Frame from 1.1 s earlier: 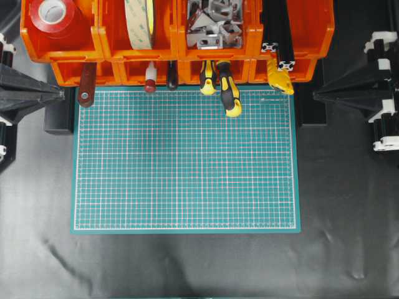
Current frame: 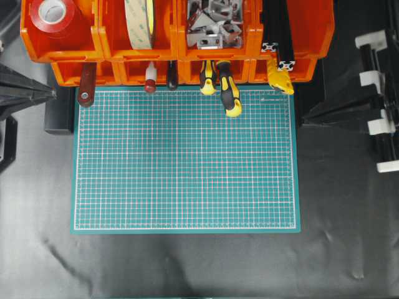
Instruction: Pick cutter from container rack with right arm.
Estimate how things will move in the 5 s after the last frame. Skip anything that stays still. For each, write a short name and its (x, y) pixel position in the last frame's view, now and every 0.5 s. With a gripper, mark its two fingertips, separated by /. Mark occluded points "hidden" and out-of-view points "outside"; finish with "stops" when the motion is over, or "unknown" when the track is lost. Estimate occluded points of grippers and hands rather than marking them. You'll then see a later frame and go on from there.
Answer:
yellow cutter knife: (275, 67) (275, 67) (275, 67) (275, 67) (275, 67) (274, 67) (273, 68) (277, 79) (284, 119) (229, 155) (188, 171)
robot's left gripper: (39, 98)/(39, 103) (20, 90)/(20, 95) (22, 97)/(22, 102) (22, 94)/(22, 99) (15, 95)/(14, 100) (9, 95)/(8, 100) (7, 94)/(6, 99) outside outside outside outside
robot's right gripper: (306, 130)/(305, 121) (292, 128)/(291, 121) (286, 130)/(286, 121) (275, 143)/(275, 100) (262, 128)/(266, 87) (263, 120)/(268, 84) (260, 118)/(263, 99) (265, 129)/(269, 110) (281, 173)/(285, 150) (231, 224)/(228, 202) (176, 206)/(169, 189)

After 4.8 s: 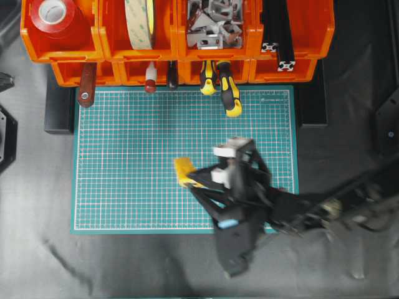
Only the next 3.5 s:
yellow cutter knife: (189, 174) (188, 167) (187, 159) (193, 158) (197, 159) stops
robot's right gripper: (192, 223)/(186, 203) (173, 187)/(165, 172) (189, 198)/(182, 183) (207, 212)/(194, 187) (217, 221)/(204, 183) (223, 215)/(217, 170) (268, 199)/(259, 148) (332, 176)/(317, 124)

